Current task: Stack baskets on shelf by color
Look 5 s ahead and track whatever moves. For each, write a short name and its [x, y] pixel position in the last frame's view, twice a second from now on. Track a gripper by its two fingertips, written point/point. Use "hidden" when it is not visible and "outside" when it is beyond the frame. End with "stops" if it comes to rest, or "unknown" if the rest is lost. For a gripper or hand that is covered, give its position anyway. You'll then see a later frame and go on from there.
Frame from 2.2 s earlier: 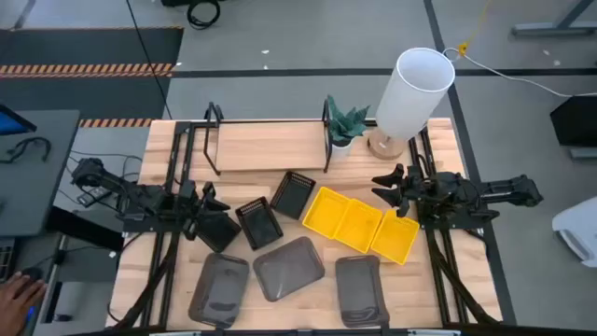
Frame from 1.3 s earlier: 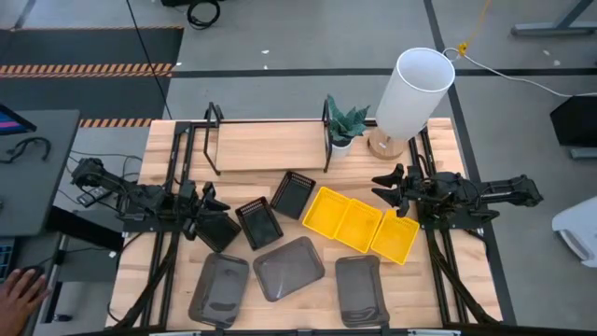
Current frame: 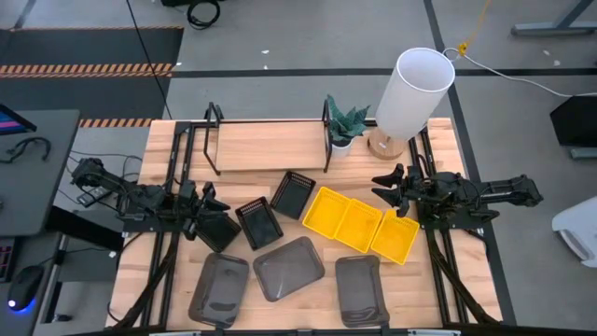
robot's right gripper: [371, 189]/[370, 179] [375, 179]/[375, 169] [384, 169]/[383, 159] [374, 188]/[372, 178] [357, 206]/[356, 195] [342, 226]/[341, 214] [321, 246]/[321, 232] [290, 267]/[290, 252] [296, 293]/[292, 278] [300, 294]/[294, 280] [300, 289]/[298, 285]

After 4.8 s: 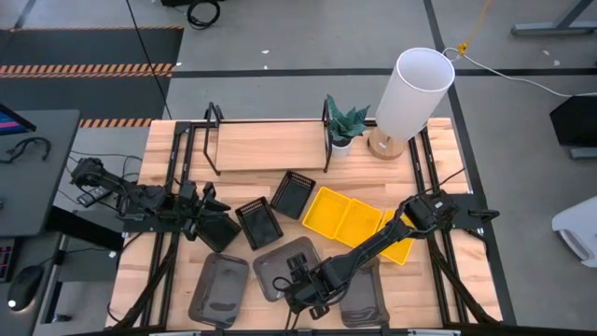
gray translucent tray: [289, 269] [289, 268] [291, 272] [305, 287] [338, 298] [367, 298] [366, 294] [360, 300] [357, 299] stops
robot's right gripper: [300, 292]/[295, 282] [301, 288]/[301, 287] [306, 287]/[306, 287] [322, 299]/[322, 299] [374, 300]/[374, 300] [389, 293]/[389, 293] [387, 289]/[387, 289] [382, 291]/[380, 291] [380, 285]/[372, 284] [369, 279]/[362, 273] [352, 267]/[350, 258]

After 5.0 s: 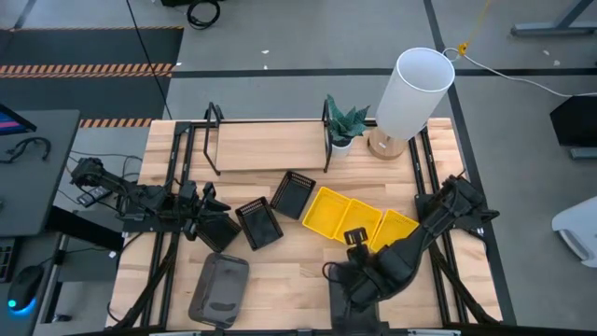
robot's right gripper: [352, 267]/[350, 258] [348, 267]/[347, 258] [347, 263]/[347, 262] [345, 268]/[344, 267] [344, 271]/[342, 265] [349, 292]/[345, 282] outside/[359, 328] outside/[360, 334] outside/[362, 325] [367, 325]/[362, 313] [366, 318]/[365, 318]

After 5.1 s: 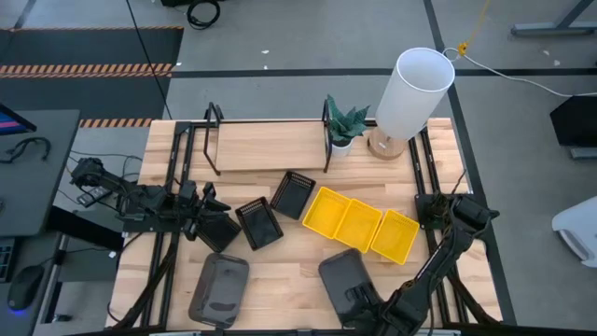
gray translucent tray: [353, 288] [327, 280] [317, 266] stops
gray translucent tray: [353, 288] [327, 280] [317, 266] stops
robot's left gripper: [231, 208]/[228, 214] [231, 208]/[228, 214] [231, 208]/[228, 214] [231, 208]/[228, 214] [231, 208]/[228, 214] [230, 209]/[227, 215] [227, 255]/[224, 261] [204, 303]/[202, 311] [217, 309]/[215, 318] [218, 319]/outside [220, 319]/outside
robot's right gripper: [365, 320]/[365, 319] [346, 310]/[346, 310] [329, 299]/[329, 298] [325, 301]/[323, 295] [322, 298]/[318, 289] [334, 271]/[332, 260] [326, 258]/[326, 247] [317, 243]/[320, 233] [306, 229]/[309, 218] stops

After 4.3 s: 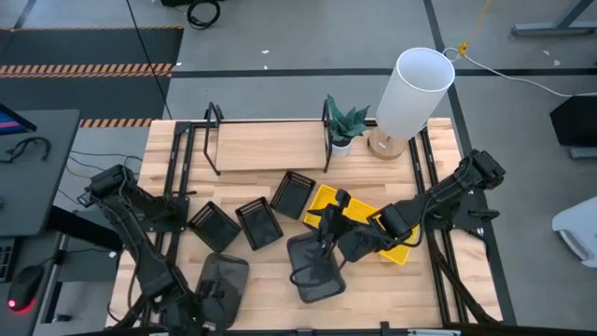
gray translucent tray: [315, 266] [315, 266] [315, 266] [315, 266] [315, 266] [315, 266] [315, 266] [315, 266] [315, 266] [304, 260] [288, 255]
gray translucent tray: [315, 266] [315, 266] [315, 266] [315, 266] [315, 266] [315, 266] [315, 266] [315, 266] [315, 266] [304, 260] [288, 255]
gray translucent tray: [219, 290] [221, 287] [223, 284] [227, 283] [235, 290] [262, 285] [282, 268] [303, 250] [306, 259] [299, 253] [287, 250]
black slotted basket: [259, 223] [260, 223] [260, 222] [260, 222] [260, 222] [260, 222] [260, 222] [260, 222] [260, 222] [257, 218] [253, 211]
robot's left gripper: [217, 325]/outside [220, 320]/outside [220, 311]/[215, 325] [222, 317]/[222, 318] [230, 327]/[230, 327] [260, 320]/[260, 321] [294, 311]/[294, 312] [311, 283]/[311, 284] [316, 289]/[316, 289] [306, 285]/[307, 285] [293, 282]/[293, 284]
robot's right gripper: [303, 222]/[307, 212] [303, 226]/[307, 216] [304, 228]/[307, 218] [304, 228]/[307, 218] [305, 230]/[308, 219] [314, 229]/[317, 219] [337, 231]/[341, 222] [345, 233]/[349, 224] [354, 229]/[358, 221] stops

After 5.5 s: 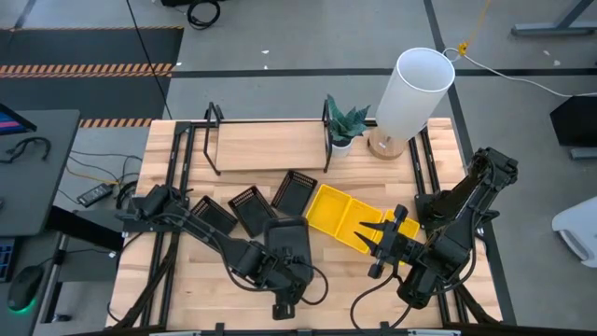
gray translucent tray: [288, 253] [288, 253] [288, 253] [287, 252] [281, 238] [271, 212] [257, 180] [243, 148] [233, 136] stops
gray translucent tray: [288, 253] [288, 253] [288, 253] [287, 252] [281, 238] [271, 212] [257, 181] [243, 149] [233, 137] stops
gray translucent tray: [288, 252] [288, 252] [288, 252] [287, 251] [281, 237] [271, 212] [257, 180] [243, 148] [233, 136] stops
robot's left gripper: [297, 280]/[298, 297] [298, 281]/[299, 299] [292, 279]/[293, 290] [285, 285]/[286, 287] [280, 286]/[280, 287] [262, 237]/[262, 238] [243, 196]/[243, 197] [240, 174]/[240, 175] [235, 162]/[235, 164] [231, 156]/[231, 165] [238, 160]/[239, 170]

